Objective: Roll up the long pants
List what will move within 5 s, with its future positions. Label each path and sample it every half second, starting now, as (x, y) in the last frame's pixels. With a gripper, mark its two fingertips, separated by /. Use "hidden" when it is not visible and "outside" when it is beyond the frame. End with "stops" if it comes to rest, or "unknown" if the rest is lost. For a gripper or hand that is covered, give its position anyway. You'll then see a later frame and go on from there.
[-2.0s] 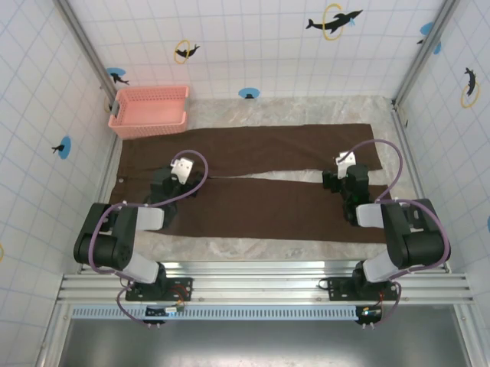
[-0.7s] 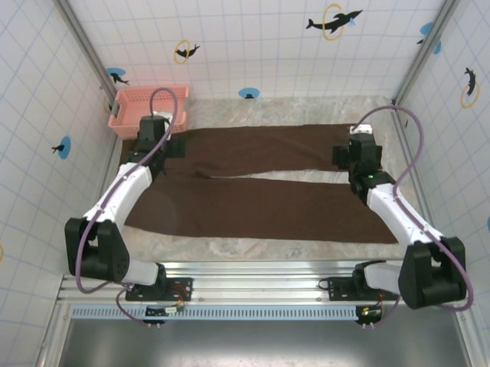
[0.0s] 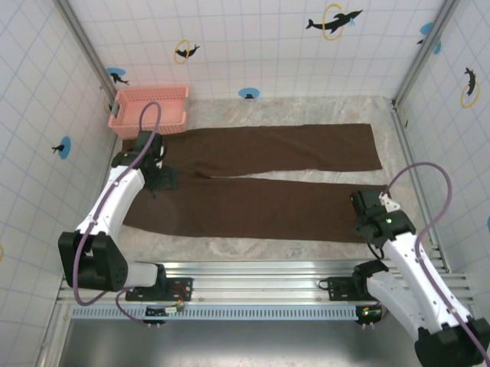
robot's left gripper: (142, 183)/(171, 182) (140, 176)/(166, 185) (121, 201)/(150, 204) (121, 238)/(146, 225) (100, 226)/(124, 218) (110, 237)/(131, 221) (120, 238)/(132, 222) (121, 227)/(127, 219) (126, 211)/(127, 211) (135, 173)/(135, 173) (137, 157)/(137, 156)
robot's right gripper: (363, 226)/(380, 234) (324, 196)/(344, 189) (286, 180)/(297, 169) (290, 145)/(303, 137) (282, 138)/(295, 130) (286, 130)/(299, 124) (286, 125)/(298, 120) (286, 126)/(299, 121) (291, 129)/(303, 124) (299, 159)/(312, 151) (303, 194)/(316, 185)

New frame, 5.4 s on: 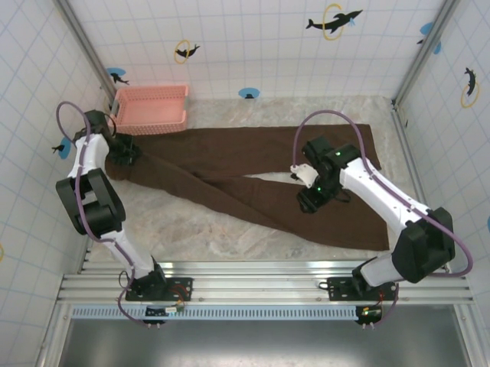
brown long pants: (256, 177) (256, 177) (256, 177) (256, 176) (253, 171) (249, 163) (247, 157) stops
robot's left gripper: (140, 153)/(141, 153) (140, 147)/(140, 147) (141, 147)/(141, 146) (141, 147)/(141, 147) (138, 148)/(138, 148) (130, 147)/(130, 147) (127, 143)/(127, 143) (137, 134)/(137, 133) (142, 140)/(141, 130) (131, 143)/(139, 121) (140, 160)/(154, 141)
robot's right gripper: (303, 211)/(316, 200) (301, 226)/(313, 215) (302, 230)/(313, 220) (307, 235)/(312, 230) (318, 216)/(318, 216) (323, 156)/(323, 156) (312, 135)/(312, 135) (303, 126)/(304, 126) (296, 114)/(310, 108) (303, 160)/(317, 152) (304, 186)/(317, 179)

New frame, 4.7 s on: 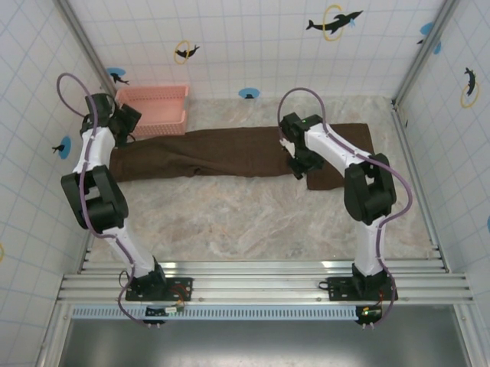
brown long pants: (245, 154) (245, 154) (245, 154) (246, 153) (247, 151) (247, 151) (248, 150) (249, 151) (249, 151) (250, 152) (255, 159)
robot's left gripper: (127, 137)/(139, 115) (139, 162)/(156, 144) (138, 168)/(156, 150) (138, 170)/(156, 153) (136, 173)/(154, 156) (134, 179)/(153, 162) (133, 181)/(153, 164) (132, 172)/(153, 157) (148, 171)/(172, 161) (158, 178)/(182, 171) (158, 182)/(182, 175)
robot's right gripper: (300, 177)/(312, 169) (304, 188)/(316, 182) (316, 186)/(317, 186) (343, 136)/(345, 135) (358, 117)/(360, 116) (368, 110)/(370, 110) (366, 113)/(367, 113) (358, 105)/(373, 107) (285, 125)/(302, 124) (293, 149)/(316, 148) (296, 162)/(320, 159)

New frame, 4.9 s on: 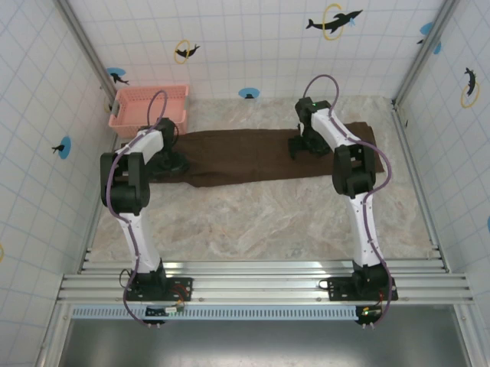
brown long pants: (253, 155) (265, 173) (266, 176) (266, 176) (266, 176) (266, 176) (266, 176) (264, 176) (255, 175) (244, 174) (242, 172)
robot's left gripper: (158, 180)/(182, 173) (163, 200)/(186, 192) (153, 205)/(180, 199) (181, 166)/(207, 165) (192, 171)/(216, 170) (193, 171)/(217, 170) (192, 172)/(216, 171) (191, 173)/(215, 171) (199, 172)/(223, 169) (224, 165)/(246, 157) (256, 175)/(275, 162)
robot's right gripper: (295, 158)/(319, 157) (310, 176)/(335, 174) (325, 167)/(350, 168) (357, 182)/(377, 202) (389, 191)/(397, 218) (388, 187)/(395, 213) (390, 176)/(396, 202) (390, 171)/(395, 189) (383, 172)/(384, 174) (367, 133)/(368, 135) (361, 111)/(362, 113)

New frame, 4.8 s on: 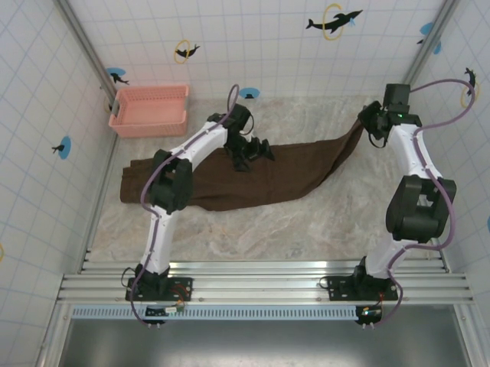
brown long pants: (241, 174) (244, 170) (251, 165) (256, 160) (244, 157) (234, 161) (232, 163) stops
robot's left gripper: (252, 170)/(273, 159) (262, 176)/(280, 160) (278, 170)/(294, 153) (293, 159)/(306, 139) (221, 122)/(231, 99) (201, 173)/(213, 150) (180, 169)/(185, 143) (189, 147)/(191, 121) (188, 148)/(189, 123) (184, 154)/(182, 128) (186, 142)/(184, 117)
robot's right gripper: (364, 117)/(365, 120) (351, 103)/(352, 105) (343, 90)/(344, 92) (334, 77)/(335, 79) (297, 61)/(299, 62) (238, 98)/(240, 99) (223, 104)/(225, 105) (207, 126)/(209, 126) (204, 120)/(206, 121) (211, 114)/(213, 115) (206, 121)/(207, 122)

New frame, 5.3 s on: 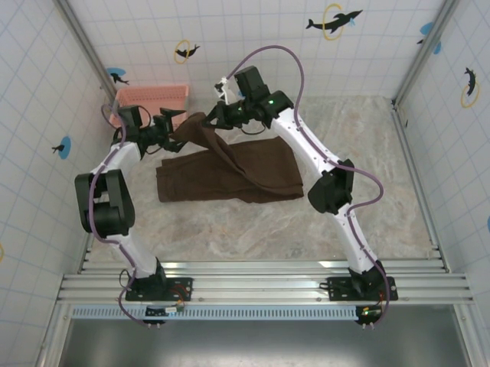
brown long pants: (230, 167) (230, 168) (230, 169) (226, 169) (217, 168) (215, 169) (216, 171) (216, 171) (216, 171) (217, 170) (220, 169)
robot's left gripper: (189, 138)/(185, 112) (190, 121)/(189, 120) (194, 117)/(194, 116) (179, 136)/(179, 135) (169, 136)/(169, 136) (164, 141)/(165, 127) (157, 146)/(162, 124) (177, 170)/(187, 154) (185, 177)/(196, 162) (186, 185)/(198, 170) (196, 181)/(209, 167)
robot's right gripper: (203, 124)/(205, 125) (203, 128)/(204, 129) (196, 146)/(198, 146) (182, 166)/(183, 166) (166, 173)/(168, 173) (155, 192)/(163, 196) (181, 180)/(191, 185) (258, 131)/(270, 134) (277, 169)/(290, 170) (273, 169)/(285, 171) (279, 168)/(280, 168)

